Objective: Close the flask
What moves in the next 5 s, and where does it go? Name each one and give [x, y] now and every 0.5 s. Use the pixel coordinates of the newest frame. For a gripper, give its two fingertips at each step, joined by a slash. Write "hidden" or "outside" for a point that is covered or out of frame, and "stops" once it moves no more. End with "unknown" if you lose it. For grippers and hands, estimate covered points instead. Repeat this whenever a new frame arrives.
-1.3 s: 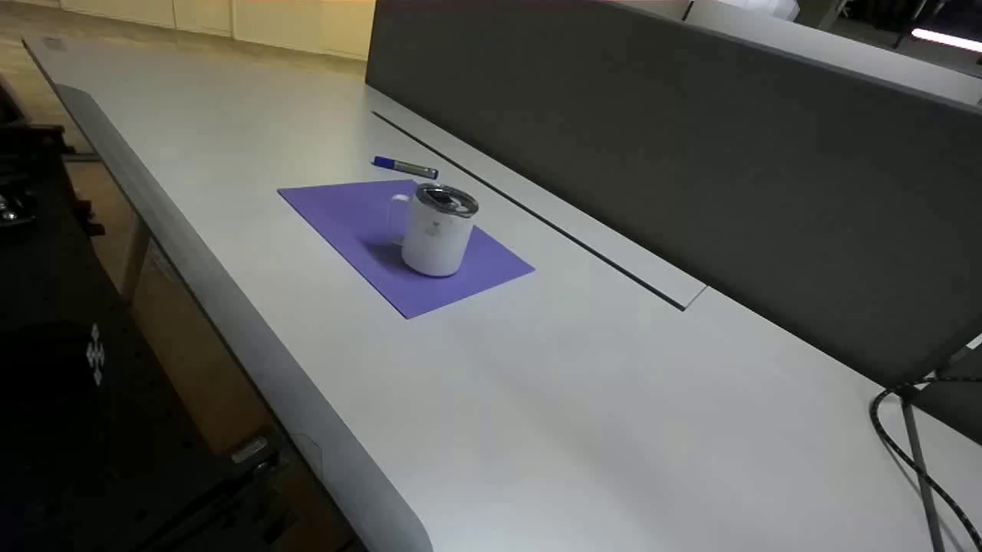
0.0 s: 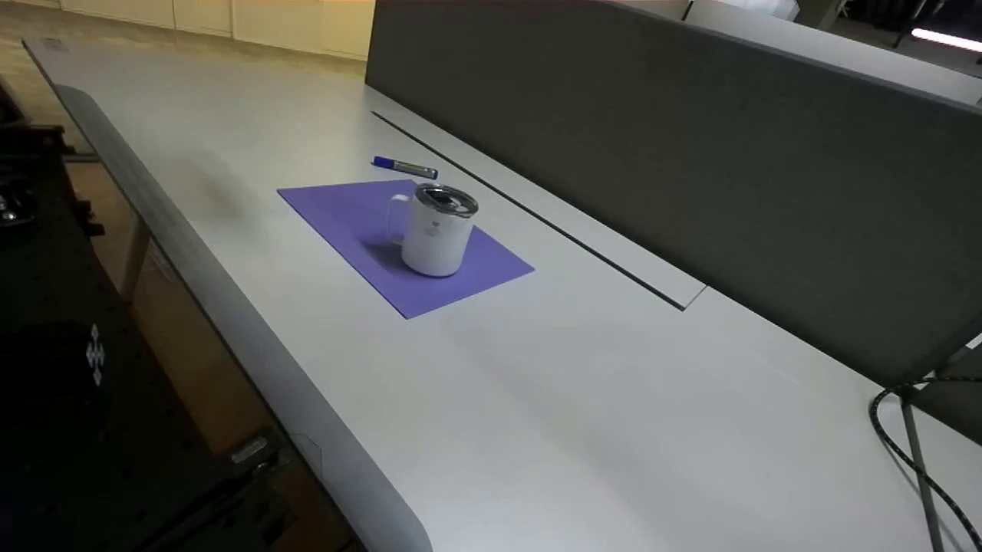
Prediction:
black robot gripper: outside [421, 74]/[433, 78] [424, 97]/[431, 100] [439, 141]/[447, 143] [446, 177]/[454, 179] [439, 193]/[447, 195] [435, 199]/[442, 200] [438, 202]/[446, 203] [439, 202]/[447, 204] [447, 174]/[460, 179] [457, 136]/[478, 146]

